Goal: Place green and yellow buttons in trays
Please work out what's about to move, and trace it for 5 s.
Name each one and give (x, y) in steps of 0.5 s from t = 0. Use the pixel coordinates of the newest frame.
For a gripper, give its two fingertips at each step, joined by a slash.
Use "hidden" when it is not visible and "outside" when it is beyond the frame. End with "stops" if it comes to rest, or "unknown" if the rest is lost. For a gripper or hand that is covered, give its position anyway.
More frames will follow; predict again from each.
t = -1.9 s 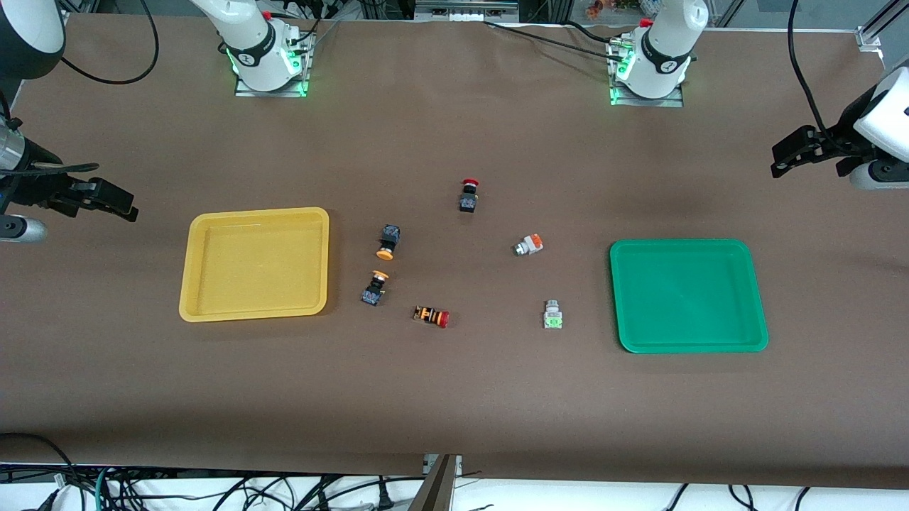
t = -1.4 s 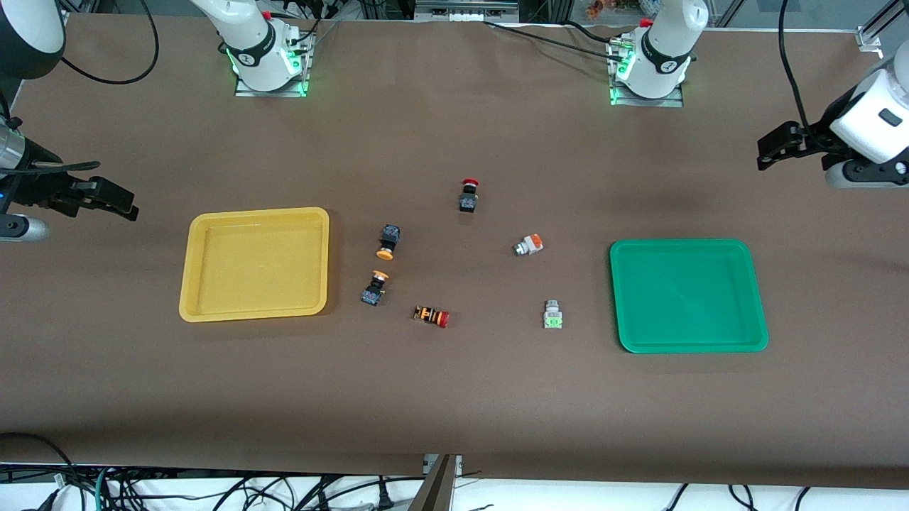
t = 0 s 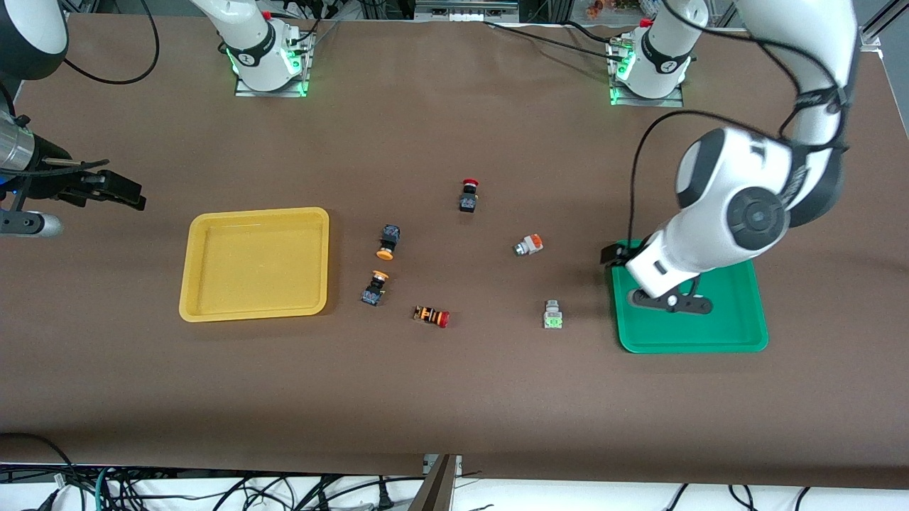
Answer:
yellow button with black body: (375, 288) (375, 288) (375, 288) (375, 288) (375, 288) (375, 288) (368, 291) (340, 295) (295, 284) (250, 274) (234, 270)
white and green button: (552, 314) (552, 314) (552, 314) hidden hidden hidden hidden hidden hidden (653, 275) (653, 275)
robot's left gripper: (609, 263)/(654, 270) (558, 322)/(598, 326) (533, 321)/(570, 324) (543, 318)/(559, 319) (582, 304)/(600, 304) (639, 283)/(657, 286) (656, 278)/(672, 283) (643, 275)/(670, 284) (611, 258)/(651, 265) (558, 234)/(593, 253) (524, 232)/(554, 254)
robot's right gripper: (88, 202)/(141, 205) (159, 204)/(211, 210) (288, 221)/(335, 231) (316, 242)/(357, 255) (352, 281)/(386, 295) (357, 290)/(389, 304) (365, 295)/(379, 302) (320, 311)/(335, 317) (263, 308)/(280, 312) (229, 279)/(246, 282) (225, 263)/(261, 272)

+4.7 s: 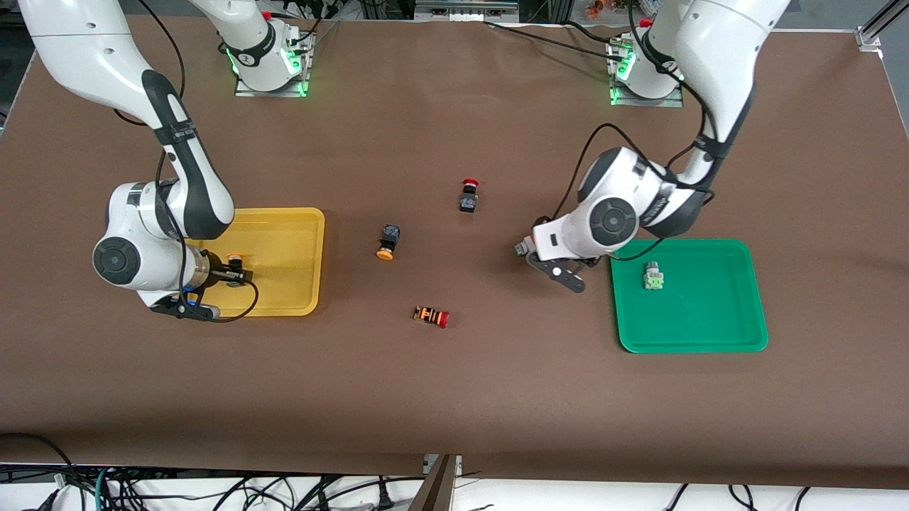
yellow button with black body: (388, 241) (388, 241) (388, 241) (388, 241) (387, 240) (391, 232) (398, 223) stops
white and orange button: (528, 246) hidden hidden hidden hidden hidden (686, 288) stops
robot's left gripper: (542, 234)/(575, 255) (518, 228)/(547, 249) (517, 229)/(539, 248) (539, 240)/(552, 249) (642, 244)/(657, 254) (694, 276)/(707, 288) (695, 272)/(721, 296) (730, 253)/(768, 280) (752, 226)/(807, 235) (770, 197)/(831, 199) (792, 201)/(850, 193)
robot's right gripper: (222, 271)/(247, 276) (250, 260)/(284, 273) (336, 249)/(366, 269) (377, 243)/(404, 263) (377, 244)/(399, 260) (384, 253)/(388, 256) (372, 255)/(376, 259) (380, 235)/(392, 263) (389, 227)/(393, 259) (396, 210)/(400, 246) (404, 202)/(409, 235)

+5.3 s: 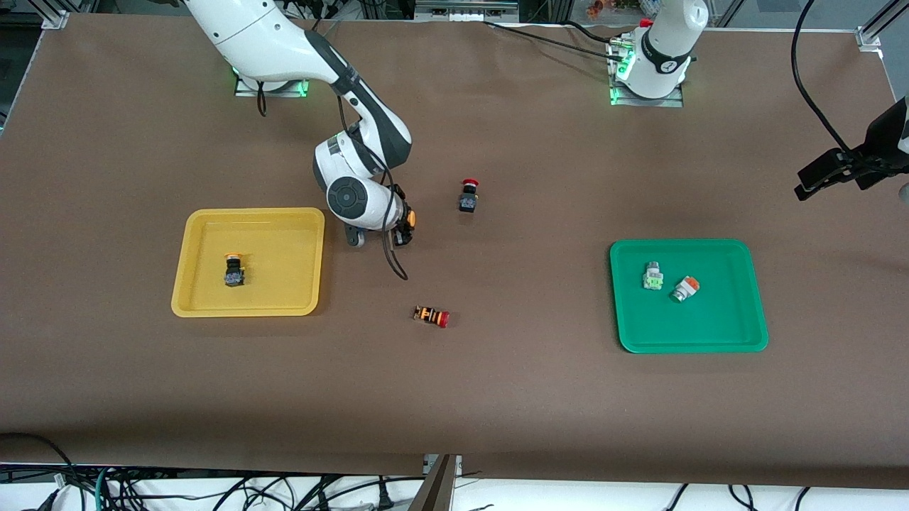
yellow button with black body: (401, 217) (356, 237) (312, 256) (275, 266) (271, 253) stops
robot's left gripper: (799, 195)/(856, 184) (795, 193)/(851, 184) (785, 190)/(842, 181) stops
robot's right gripper: (407, 210)/(410, 229) (400, 226)/(406, 239) (339, 252)/(351, 260) (269, 260)/(284, 263) (261, 247)/(279, 249) (204, 224)/(242, 226) (117, 195)/(165, 195) (101, 208)/(155, 211) (97, 215)/(149, 217) (86, 212)/(138, 215) (64, 192)/(121, 194)

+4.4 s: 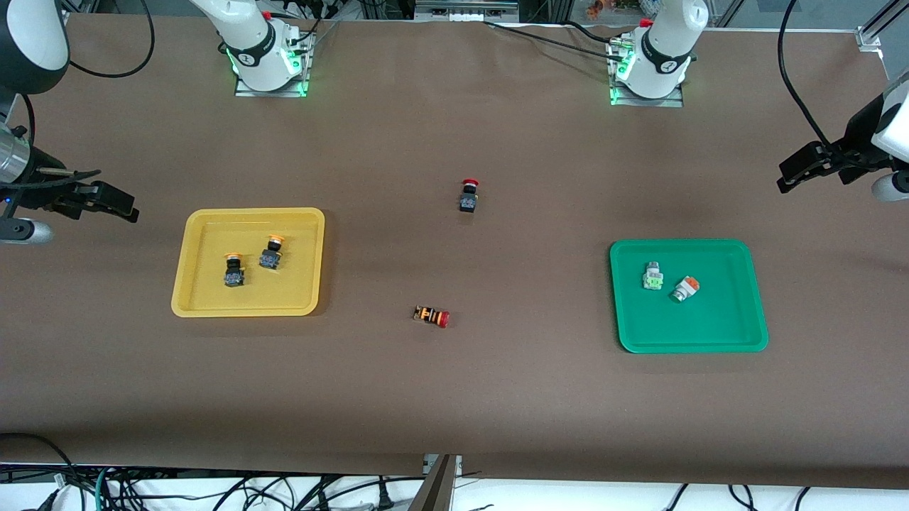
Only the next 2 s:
robot's right gripper: (83, 214)/(135, 217) (75, 197)/(130, 198) (55, 190)/(113, 191) (57, 191)/(115, 193) (47, 191)/(105, 194)

